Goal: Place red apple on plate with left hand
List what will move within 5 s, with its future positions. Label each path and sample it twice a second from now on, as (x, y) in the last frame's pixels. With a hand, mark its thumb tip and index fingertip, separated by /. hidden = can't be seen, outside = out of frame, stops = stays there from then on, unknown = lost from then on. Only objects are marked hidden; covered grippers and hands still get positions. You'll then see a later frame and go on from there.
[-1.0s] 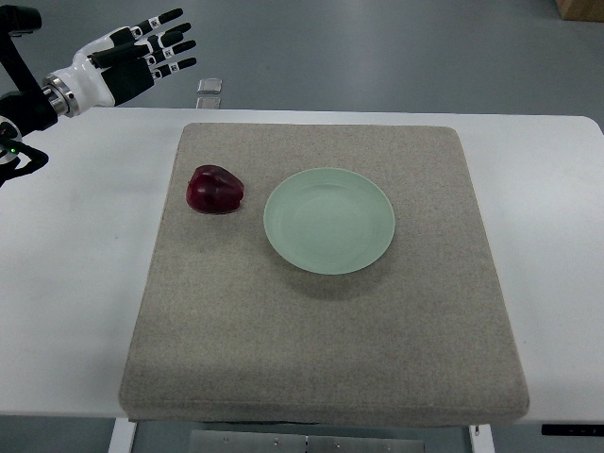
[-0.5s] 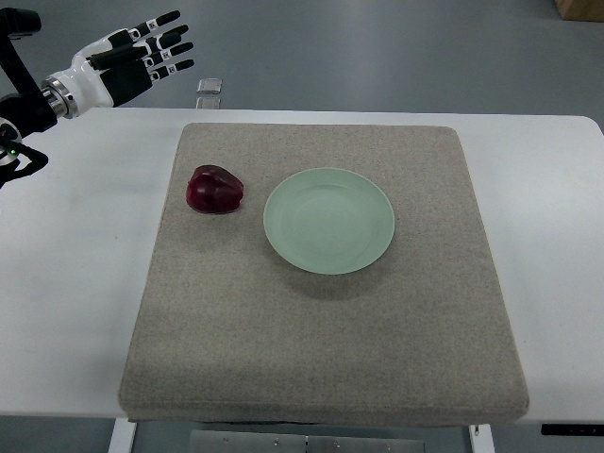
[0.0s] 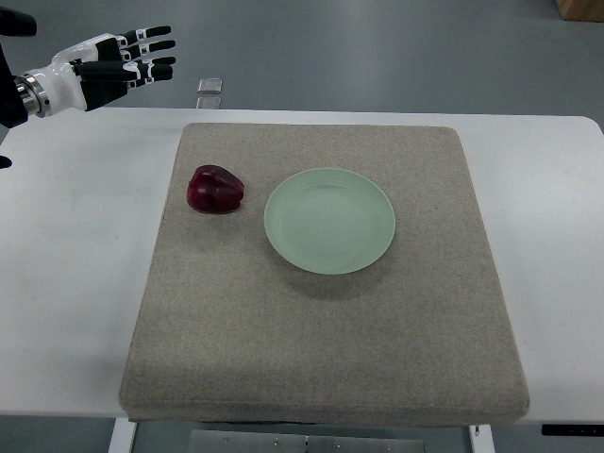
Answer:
red apple: (215, 190) (215, 190) (215, 190) (215, 189) (214, 189) (213, 188) (232, 171) (276, 134) (333, 145) (343, 186) (338, 205)
black and white robot hand: (171, 72)/(170, 29) (160, 102)/(175, 30) (167, 157)/(199, 89) (176, 192)/(216, 130) (185, 201)/(223, 148) (195, 211)/(230, 165) (219, 201)/(255, 157) (261, 167)/(302, 118) (316, 178)/(361, 130) (326, 214)/(368, 172) (321, 225)/(363, 181)

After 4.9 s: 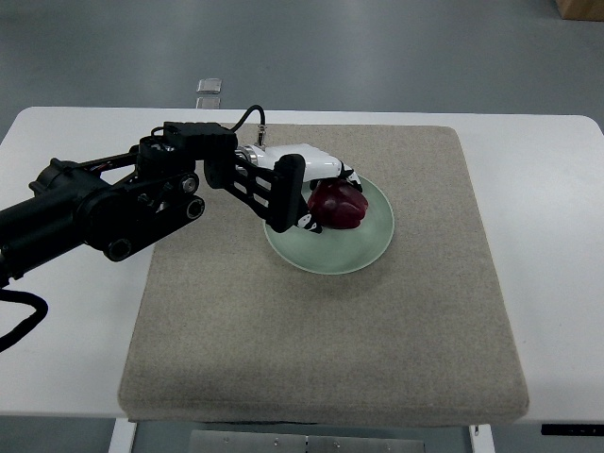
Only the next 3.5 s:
black and white robot hand: (320, 230)/(361, 191) (325, 211)/(367, 152) (303, 146)/(326, 78) (217, 46)/(209, 1) (144, 19)/(140, 5) (155, 32)/(166, 15) (158, 40)/(168, 24) (159, 44)/(167, 29)

